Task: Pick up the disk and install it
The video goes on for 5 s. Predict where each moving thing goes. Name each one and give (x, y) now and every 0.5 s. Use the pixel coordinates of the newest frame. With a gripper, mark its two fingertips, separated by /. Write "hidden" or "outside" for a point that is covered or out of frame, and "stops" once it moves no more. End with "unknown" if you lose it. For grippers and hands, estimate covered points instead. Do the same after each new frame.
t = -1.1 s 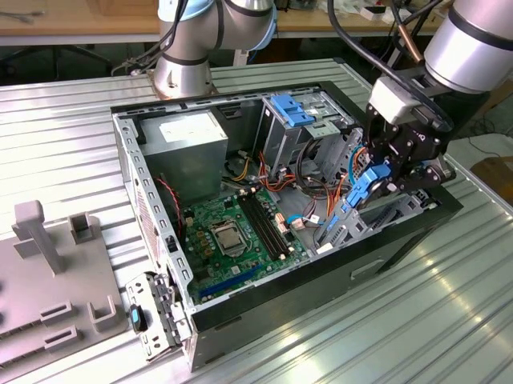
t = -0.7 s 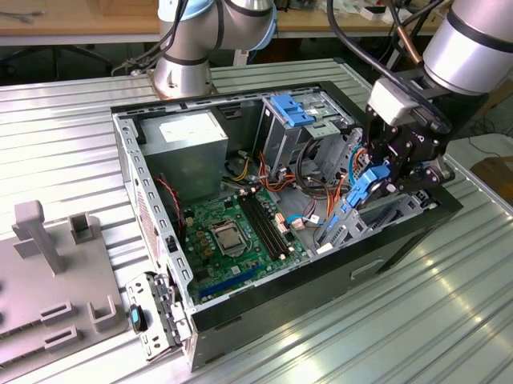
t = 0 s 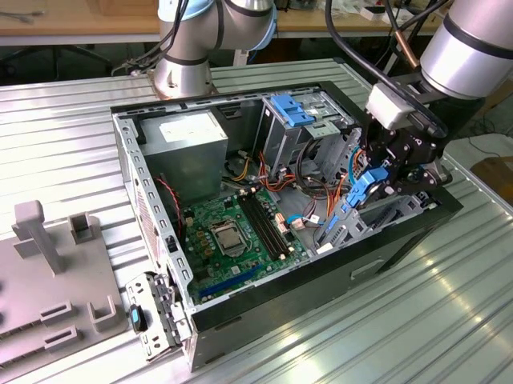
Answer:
hard disk in blue caddy: (366, 202) (366, 203) (366, 204) (365, 205) (365, 206) (364, 207) (363, 208) (362, 209) (361, 213) stops

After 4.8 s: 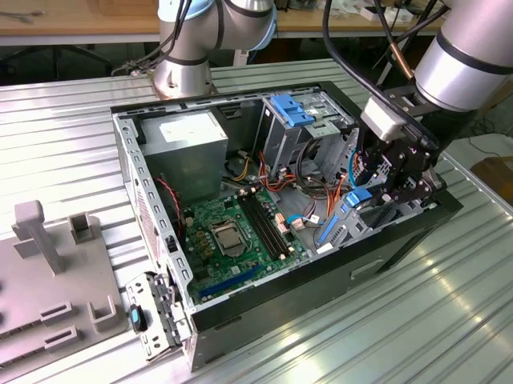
gripper: (363, 185)/(378, 203) (364, 185)/(378, 203) (364, 185)/(377, 202) (372, 191)/(375, 195) (381, 188)/(383, 192) (385, 186)/(388, 190) (386, 185)/(389, 189) (384, 185)/(387, 189) (383, 187)/(386, 191) (381, 189)/(384, 193) (380, 191)/(383, 194)

